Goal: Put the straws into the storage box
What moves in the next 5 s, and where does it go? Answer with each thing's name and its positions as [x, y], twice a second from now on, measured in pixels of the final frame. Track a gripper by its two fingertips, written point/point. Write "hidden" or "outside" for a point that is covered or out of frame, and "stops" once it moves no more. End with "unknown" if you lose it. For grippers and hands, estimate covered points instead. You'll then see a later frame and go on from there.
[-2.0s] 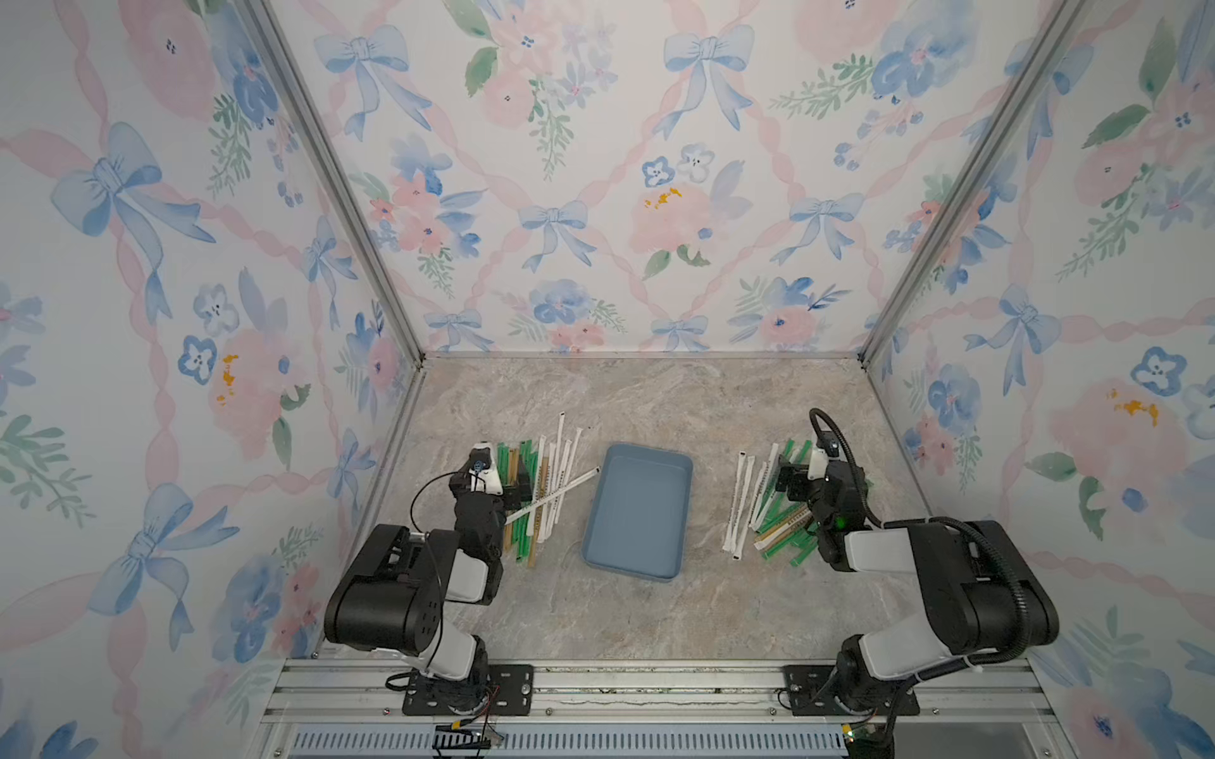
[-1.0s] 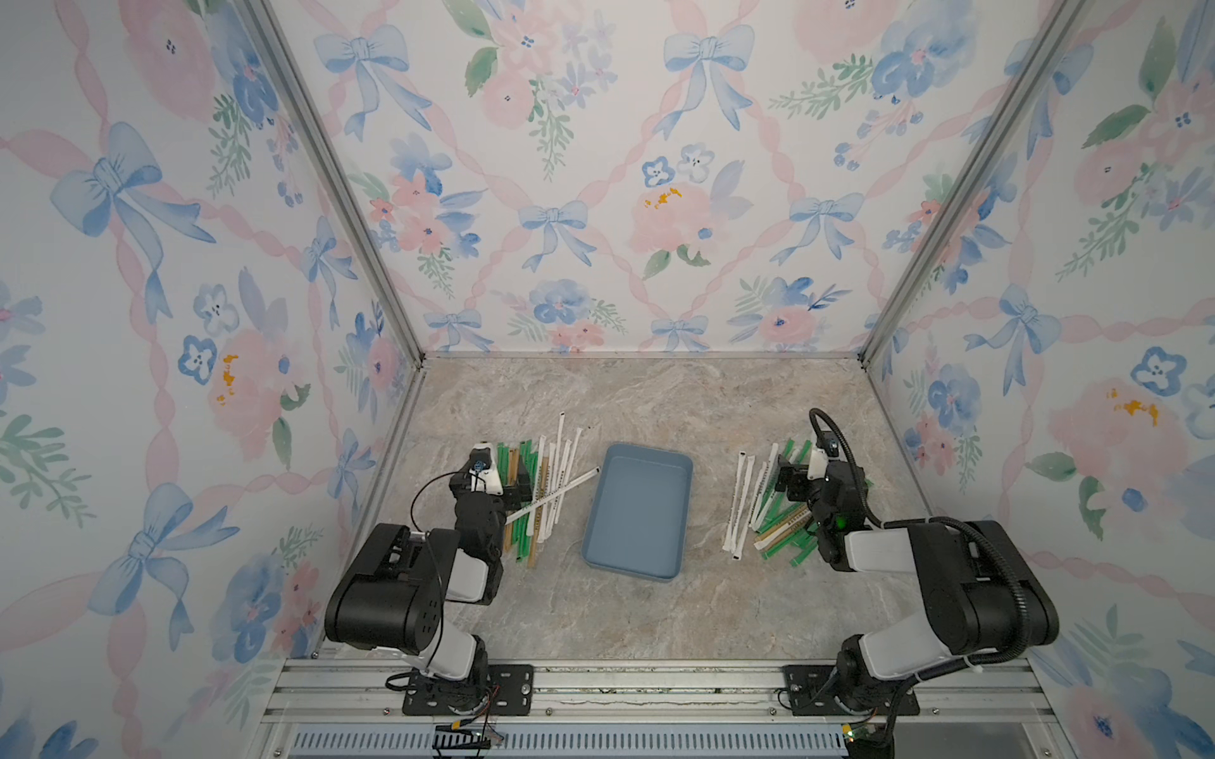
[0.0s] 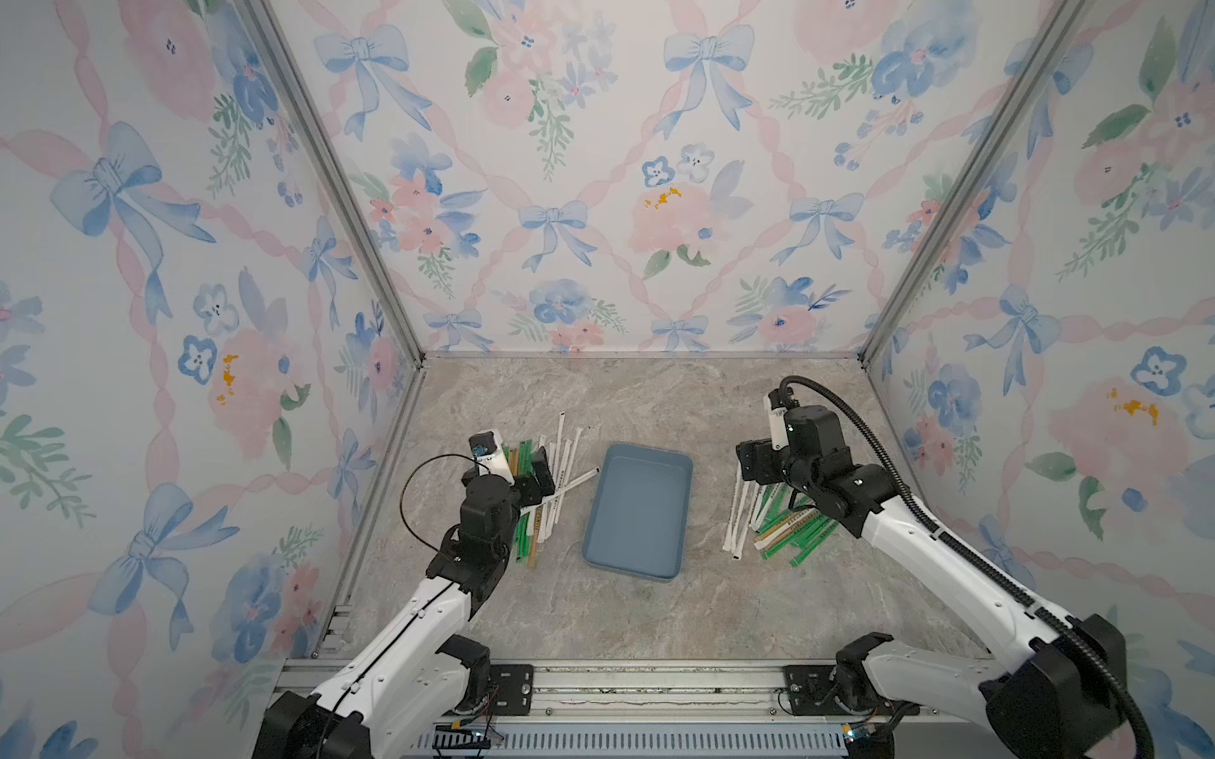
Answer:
white wrapped straw: [733, 501] [733, 501] [733, 501] [733, 501] [733, 501] [731, 494] [693, 488] [653, 514] [653, 521] [653, 522] [671, 514]
robot's left gripper: [496, 458]/[543, 450] [552, 494]/[598, 496] [550, 499]/[597, 501] [548, 501]/[594, 503] [547, 503]/[594, 504] [541, 501]/[588, 500] [532, 493]/[578, 490] [537, 486]/[573, 490] [543, 479]/[570, 487] [553, 478]/[575, 488] [562, 474]/[581, 484]
robot's right gripper: [740, 448]/[783, 442] [757, 485]/[790, 487] [726, 496]/[749, 497] [720, 499]/[738, 500] [723, 504]/[736, 504] [732, 498]/[733, 498] [678, 494]/[679, 494] [652, 515]/[654, 516] [665, 504]/[684, 508] [682, 515]/[696, 517] [707, 504]/[707, 504]

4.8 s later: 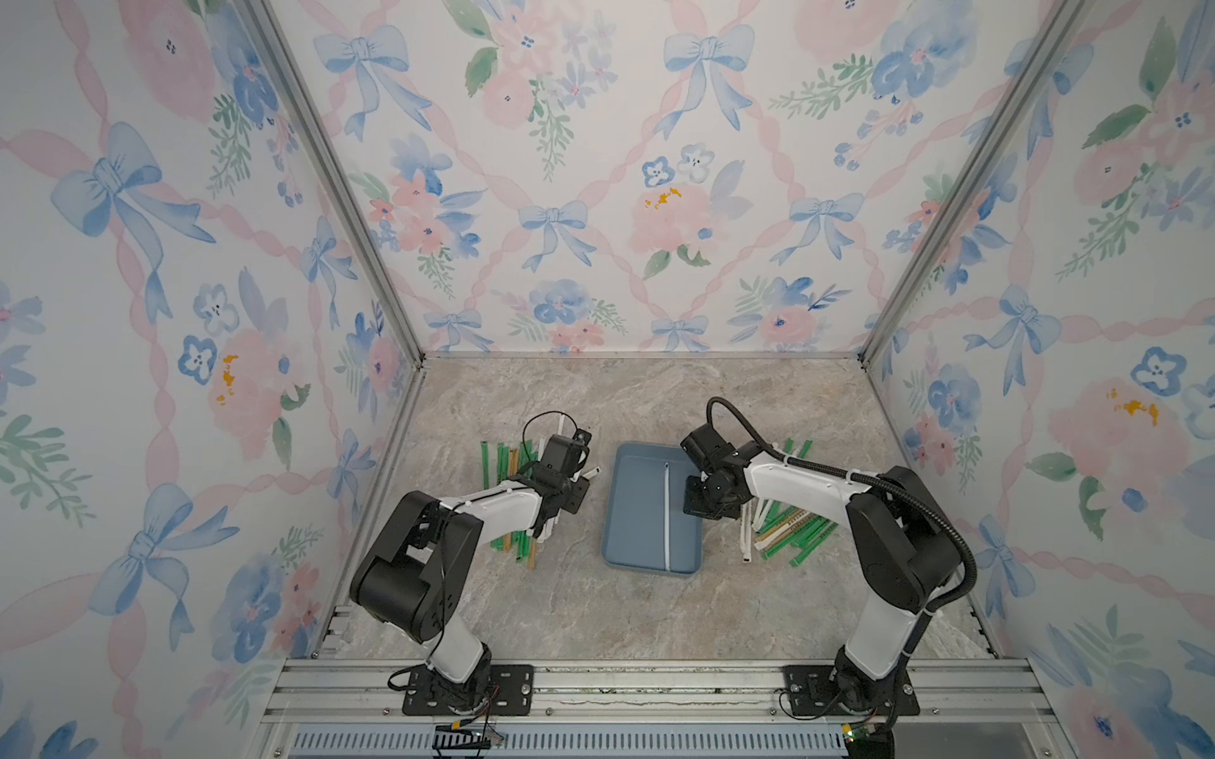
white wrapped straw: [554, 497] [558, 499] [561, 502] [575, 495] [611, 499] [636, 509] stops
white wrapped straw: [744, 503] [744, 503] [744, 503] [744, 503] [744, 503] [744, 503] [744, 503] [741, 501] [731, 489] [712, 480] [673, 499]
robot's left gripper: [558, 477]/[579, 486] [566, 476]/[583, 486] [573, 481]/[578, 485] [576, 470]/[578, 471] [637, 476]/[638, 476] [639, 484]/[640, 483] [634, 479]/[636, 478] [629, 479]/[649, 473] [604, 458]/[635, 453] [567, 467]/[595, 462] [566, 480]/[590, 478]
robot's right gripper: [699, 511]/[699, 511] [703, 495]/[704, 495] [702, 490]/[711, 490] [732, 482]/[742, 483] [757, 496]/[768, 498] [747, 500]/[757, 502] [741, 501]/[750, 503] [740, 502]/[747, 503] [742, 506]/[743, 506] [701, 480]/[702, 480] [672, 504]/[675, 504]

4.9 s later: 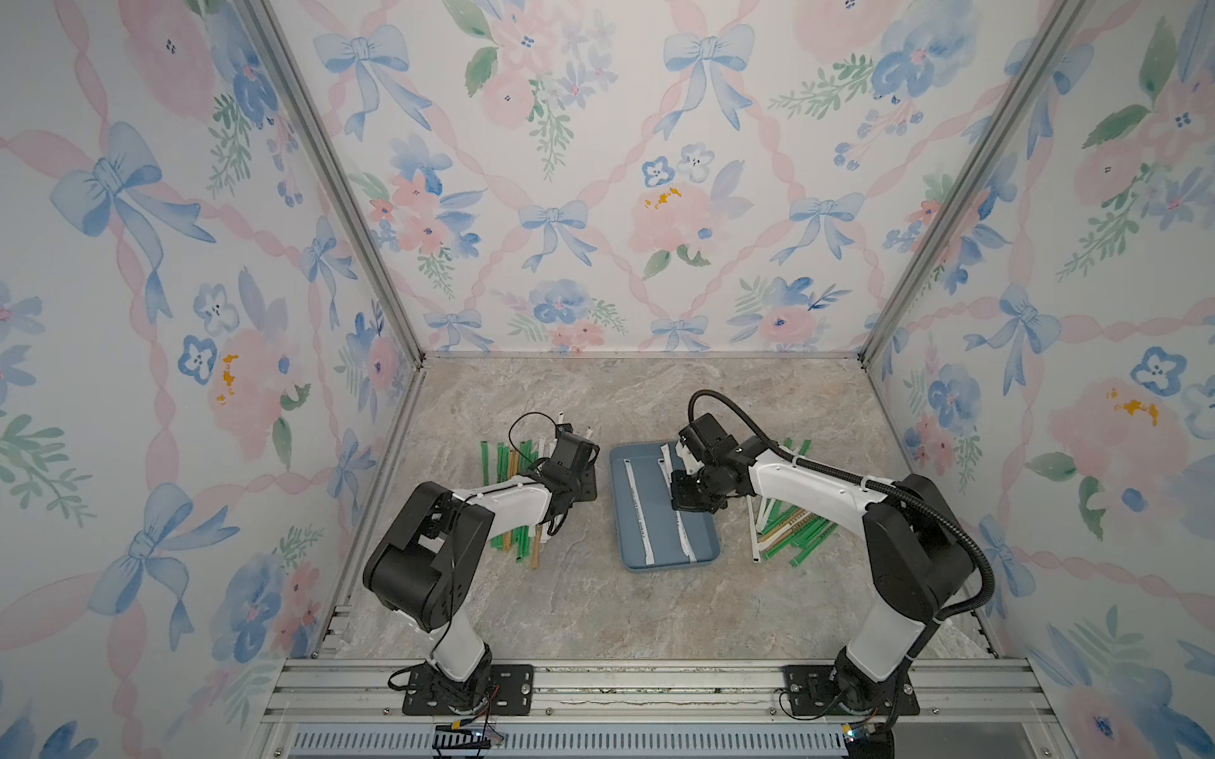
white wrapped straw: [566, 476] [569, 476] [574, 476] [579, 476] [642, 497] [647, 509] stops
white wrapped straw: [750, 510] [750, 510] [750, 510] [750, 510] [750, 510] [750, 510] [748, 508] [727, 496] [703, 492] [690, 504] [685, 509]
robot's left gripper: [566, 481]/[590, 479] [568, 476]/[589, 475] [573, 473]/[583, 473] [582, 471]/[583, 471] [642, 492]/[643, 492] [642, 502]/[651, 501] [626, 490]/[650, 488] [596, 483]/[620, 479] [570, 481]/[594, 476] [561, 484]/[581, 481] [560, 483]/[575, 481]
robot's right gripper: [674, 504]/[675, 504] [676, 499]/[688, 499] [730, 482]/[740, 484] [741, 491]/[753, 493] [741, 491]/[754, 493] [741, 501]/[753, 502] [744, 505]/[752, 506] [737, 496]/[738, 496] [684, 498]/[686, 498] [682, 497]/[693, 498] [712, 479]/[723, 481]

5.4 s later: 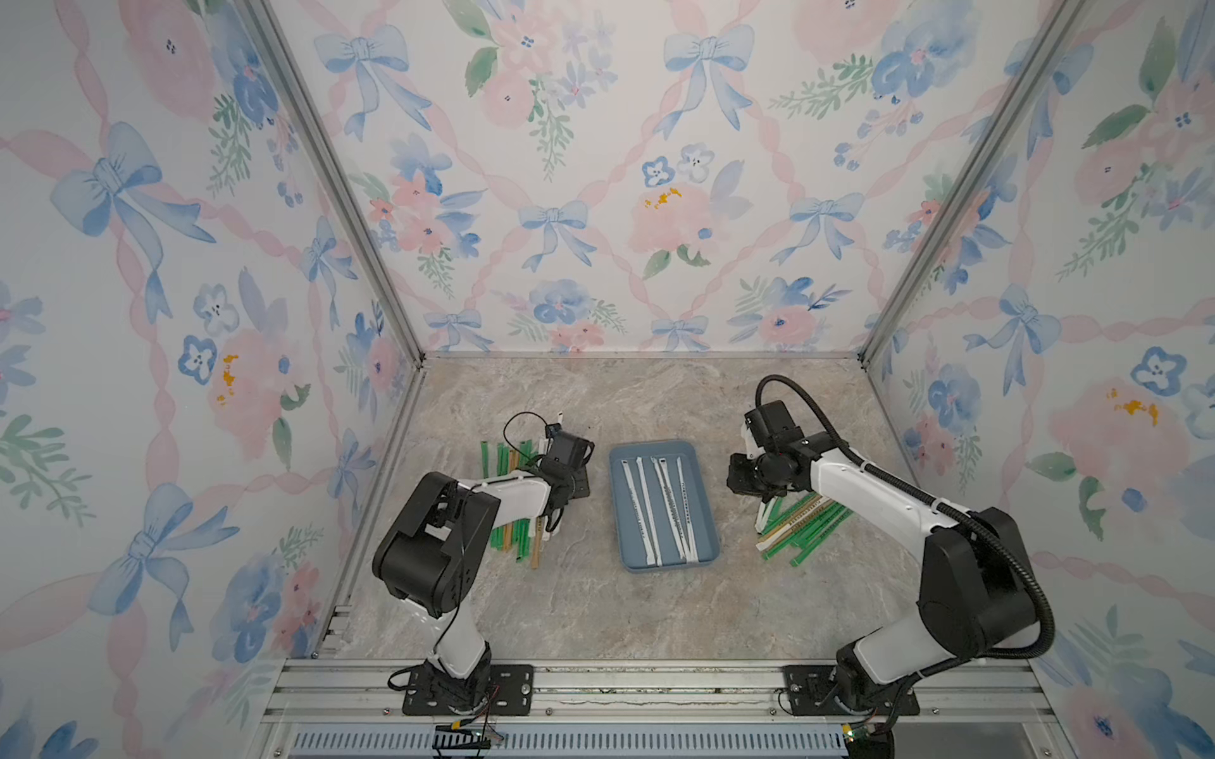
white wrapped straw: [562, 486] [575, 484] [625, 496] [644, 506] stops
white wrapped straw: [767, 486] [767, 486] [767, 486] [767, 486] [767, 486] [756, 486] [727, 485] [699, 484] [677, 501] stops
robot's left gripper: [566, 481]/[571, 480] [578, 481]/[579, 481] [637, 492]/[638, 492] [646, 505]/[647, 505] [640, 506]/[655, 503] [635, 501]/[655, 498] [626, 493]/[647, 490] [602, 482]/[623, 478] [571, 480]/[591, 475] [563, 466]/[579, 462] [556, 469]/[571, 466]
robot's right gripper: [729, 482]/[741, 484] [757, 483]/[768, 486] [764, 487]/[776, 490] [762, 495]/[773, 498] [761, 492]/[772, 495] [758, 488]/[768, 491] [760, 493]/[761, 493] [730, 480]/[730, 480] [676, 510]/[681, 511] [683, 504]/[693, 505] [712, 483]/[722, 484]

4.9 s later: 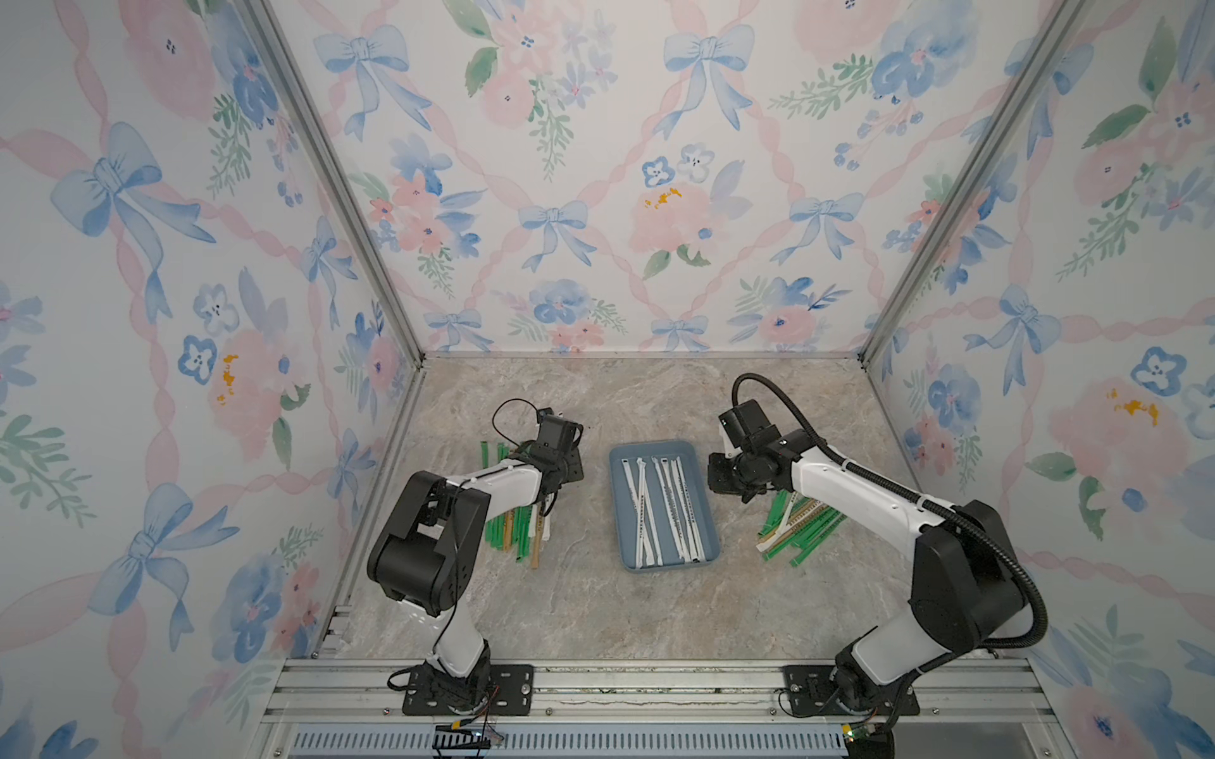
white wrapped straw: [556, 463] [556, 463] [557, 463] [558, 463] [572, 463] [602, 473] [637, 490] [645, 495] [645, 495] [649, 505] [651, 509]
white wrapped straw: [797, 493] [797, 493] [797, 493] [797, 493] [797, 493] [797, 493] [797, 493] [797, 493] [794, 488] [771, 471] [685, 493]
robot's left gripper: [557, 465]/[571, 462] [556, 469]/[570, 467] [552, 470]/[566, 467] [555, 473]/[564, 472] [572, 480]/[573, 480] [611, 476]/[612, 476] [641, 505]/[642, 505] [643, 514]/[646, 514] [644, 515]/[648, 515] [646, 526]/[648, 526] [636, 520]/[658, 518]
robot's right gripper: [709, 482]/[719, 482] [718, 487]/[729, 488] [721, 488]/[731, 489] [731, 486]/[742, 487] [782, 485]/[793, 489] [794, 498]/[805, 502] [787, 502]/[798, 507] [788, 501]/[794, 503] [791, 502]/[793, 502] [768, 483]/[769, 484] [688, 505]/[690, 505]

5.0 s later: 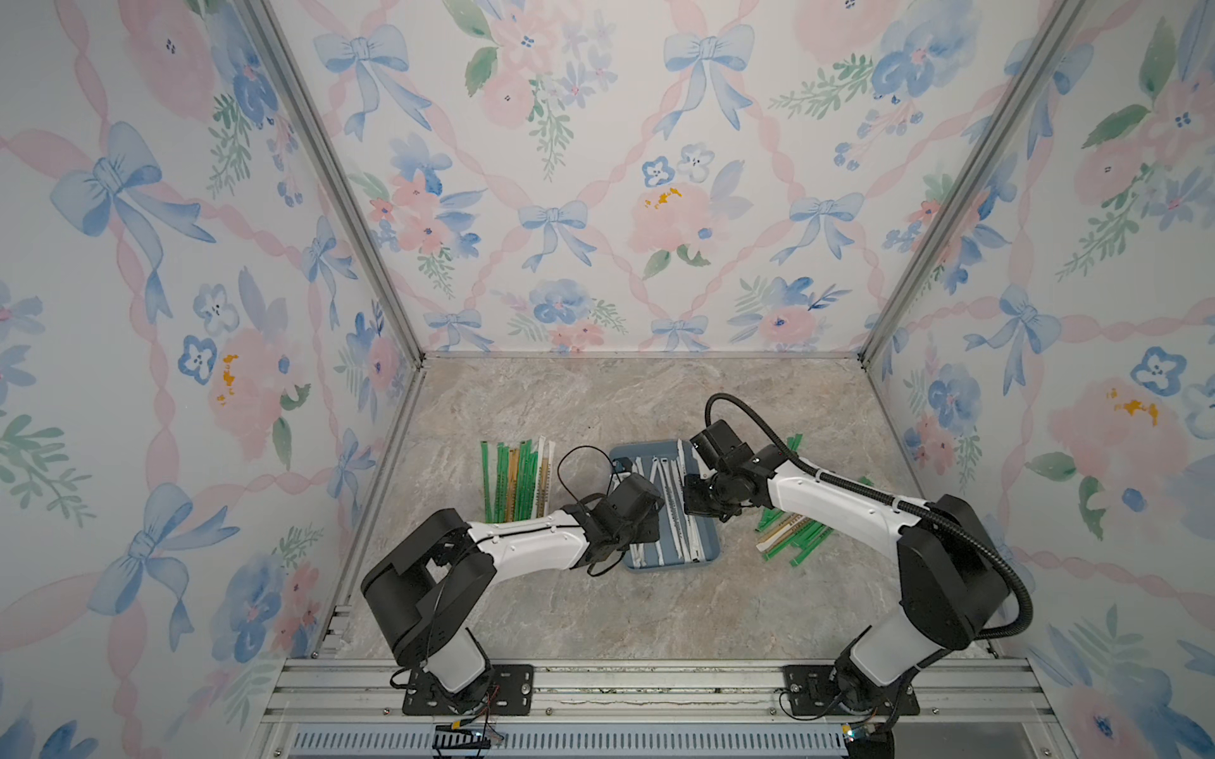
green wrapped straw: [777, 484] [777, 484] [777, 484] [777, 484] [777, 484] [777, 484] [777, 484] [777, 484] [775, 484] [763, 484] [750, 478]
robot's left gripper: [636, 520]/[658, 518] [612, 508]/[639, 503] [595, 500]/[622, 495] [589, 503]/[616, 497] [585, 507]/[613, 502] [581, 505]/[609, 499] [579, 507]/[607, 501] [579, 507]/[606, 502] [578, 508]/[605, 503] [572, 504]/[600, 497] [550, 495]/[578, 487]
robot's right gripper: [688, 505]/[690, 505] [687, 499]/[704, 500] [776, 480]/[790, 485] [766, 493]/[778, 497] [764, 488]/[774, 491] [764, 489]/[772, 491] [759, 492]/[768, 493] [768, 490]/[778, 493] [769, 495]/[775, 496] [760, 495]/[765, 496] [750, 492]/[751, 492]

